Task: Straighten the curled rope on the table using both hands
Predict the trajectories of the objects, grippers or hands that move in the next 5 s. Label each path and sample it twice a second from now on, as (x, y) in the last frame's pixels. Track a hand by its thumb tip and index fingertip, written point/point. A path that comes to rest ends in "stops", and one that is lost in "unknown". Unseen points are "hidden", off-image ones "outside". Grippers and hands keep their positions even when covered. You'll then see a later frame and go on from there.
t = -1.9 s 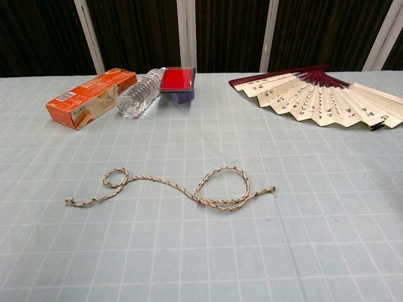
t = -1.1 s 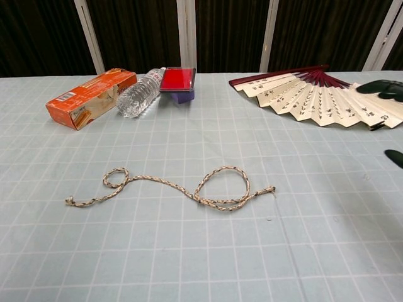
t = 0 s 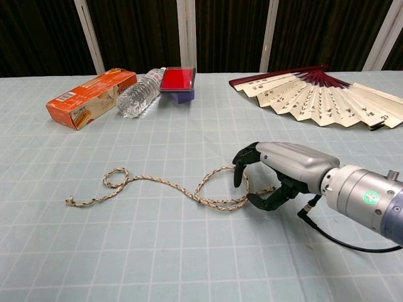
beige braided rope: (179, 188) (179, 188) (179, 188) (179, 188) (179, 188) (179, 188) (181, 189) (185, 188) (190, 187) (193, 187) (195, 186)
right robot hand: (248, 196)/(237, 186) (253, 197)/(244, 189) (254, 201)/(246, 196) (251, 194)/(244, 189) (258, 194)/(252, 189) (259, 199)/(253, 194) (261, 196)/(260, 192) (277, 173)/(276, 169) (294, 166)/(293, 162) (303, 168)/(302, 164) (311, 162)/(310, 158)

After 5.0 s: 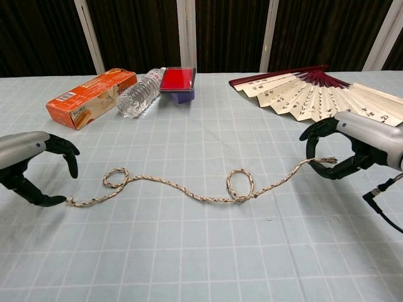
beige braided rope: (195, 186) (195, 186) (195, 186) (196, 186) (198, 185) (200, 184) (203, 180) (203, 163) (201, 161) (201, 160) (201, 151)
left robot hand: (65, 199)/(75, 177) (90, 207)/(96, 192) (89, 206)/(94, 195) (91, 204)/(94, 197) (92, 200)/(94, 195) (85, 188)/(86, 183) (63, 164)/(64, 160) (20, 136)/(20, 131) outside outside outside
right robot hand: (311, 162)/(310, 158) (310, 160)/(309, 156) (310, 161)/(310, 156) (310, 163)/(309, 159) (311, 166)/(310, 161) (316, 166)/(315, 162) (338, 159)/(337, 155) (381, 144)/(380, 139) (402, 134)/(402, 129) outside outside

